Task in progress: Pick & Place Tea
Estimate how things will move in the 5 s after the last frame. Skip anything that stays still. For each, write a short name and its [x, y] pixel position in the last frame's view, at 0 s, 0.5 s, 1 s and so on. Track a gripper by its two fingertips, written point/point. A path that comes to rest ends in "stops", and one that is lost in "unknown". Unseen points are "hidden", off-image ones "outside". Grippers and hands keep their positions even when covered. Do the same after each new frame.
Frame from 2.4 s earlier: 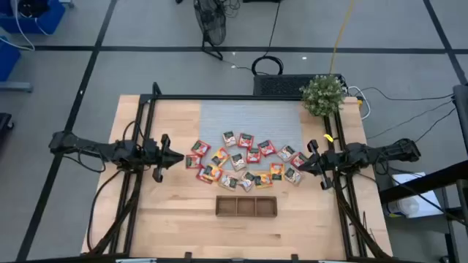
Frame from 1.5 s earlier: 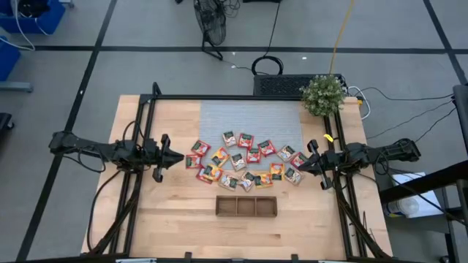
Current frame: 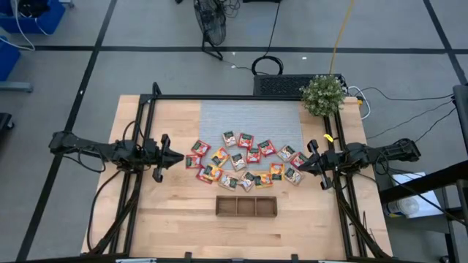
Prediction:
robot's right gripper: [295, 171]/[295, 171] [295, 171]/[295, 171] [295, 171]/[295, 171] [296, 170]/[296, 170] [296, 170]/[296, 170] [295, 150]/[295, 150] [281, 152]/[284, 141] [268, 162]/[268, 151] [267, 158]/[267, 149] [267, 155]/[267, 153] [265, 154]/[265, 154]

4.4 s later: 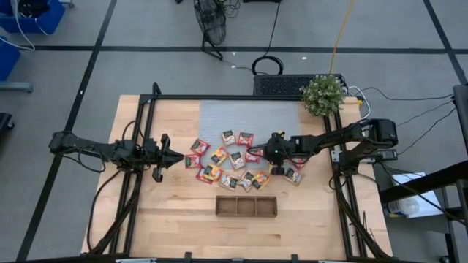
red tea packet: [265, 149] [264, 148] [260, 143] [252, 141] [247, 140] [242, 139] [238, 139] [238, 138] [237, 138] [230, 151] [222, 168]
robot's left gripper: [185, 157]/[185, 158] [185, 157]/[185, 158] [185, 157]/[185, 158] [183, 151]/[183, 153] [193, 139]/[194, 140] [227, 136]/[229, 138] [229, 133]/[234, 141] [230, 131]/[234, 138] [233, 134]/[235, 137] [233, 135]/[233, 135] [223, 169]/[223, 169]
robot's right gripper: [267, 156]/[267, 152] [266, 155]/[266, 155] [262, 148]/[262, 148] [253, 147]/[253, 147] [249, 149]/[249, 149] [241, 146]/[241, 146] [240, 143]/[240, 143] [238, 145]/[238, 145] [238, 144]/[238, 144] [238, 146]/[239, 144] [242, 148]/[244, 141]

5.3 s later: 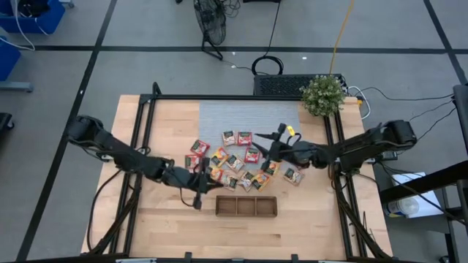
red tea packet: [224, 186] [229, 200] [229, 205] [229, 204] stops
robot's left gripper: [225, 187]/[225, 187] [231, 202]/[231, 202] [228, 207]/[228, 207] [227, 197]/[227, 197] [229, 198]/[228, 198] [229, 195]/[228, 200] [226, 186]/[226, 192] [210, 168]/[210, 175] stops
robot's right gripper: [252, 141]/[255, 134] [256, 141]/[260, 134] [256, 141]/[260, 134] [256, 141]/[260, 134] [256, 141]/[260, 134] [256, 142]/[260, 135] [257, 144]/[260, 137] [279, 152]/[282, 146] [293, 165]/[297, 159] [293, 167]/[296, 162] [294, 163]/[295, 163]

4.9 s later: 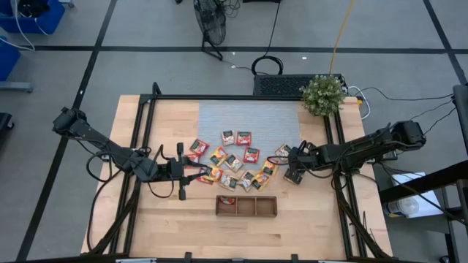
red tea packet: hidden hidden [263, 145] [250, 146] [245, 145] [244, 144] [243, 144] [242, 143] [237, 154] [230, 193] [228, 202]
robot's left gripper: [208, 166]/[209, 173] [209, 165]/[209, 172] [210, 157]/[211, 164] [221, 143]/[224, 147] [236, 141]/[238, 145] [237, 138]/[239, 142] [238, 138]/[239, 141] [238, 138]/[238, 138] [230, 165]/[230, 165] [225, 198]/[225, 198] [224, 205]/[224, 205]
robot's right gripper: [295, 164]/[295, 164] [289, 157]/[289, 157] [265, 151]/[265, 150] [246, 151]/[246, 151] [242, 148]/[242, 148] [241, 149]/[241, 149] [241, 149]/[241, 149] [241, 149]/[241, 147] [250, 144]/[252, 140] [258, 140]/[261, 135] [258, 140]/[261, 136]

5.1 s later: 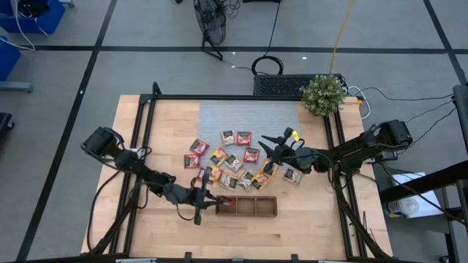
robot's left gripper: [224, 203]/[224, 203] [225, 201]/[225, 203] [226, 196]/[225, 202] [221, 191]/[220, 198] stops
robot's right gripper: [258, 140]/[261, 136] [258, 140]/[261, 136] [258, 140]/[261, 136] [249, 169]/[249, 164] [250, 186]/[249, 180] [243, 211]/[242, 206] [236, 207]/[236, 202] [235, 208]/[236, 203] [233, 210]/[234, 206] [232, 205]/[232, 205] [233, 203]/[233, 203]

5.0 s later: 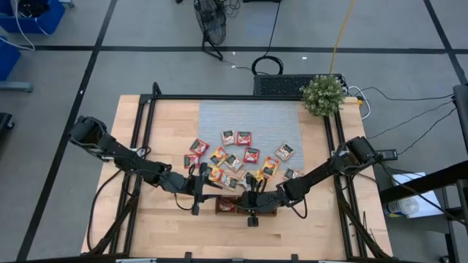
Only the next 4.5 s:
red tea packet: [227, 205] [227, 202] [227, 202] [227, 203] [227, 203] [226, 203] [225, 201] [226, 192] [229, 192] [230, 193]
robot's right gripper: [233, 203]/[233, 203] [233, 199]/[233, 199] [232, 199]/[232, 198] [230, 200]/[230, 194] [228, 207]/[228, 207] [227, 210]/[227, 210] [227, 206]/[227, 206] [228, 194]/[228, 194] [241, 176]/[241, 176] [269, 151]/[269, 151]

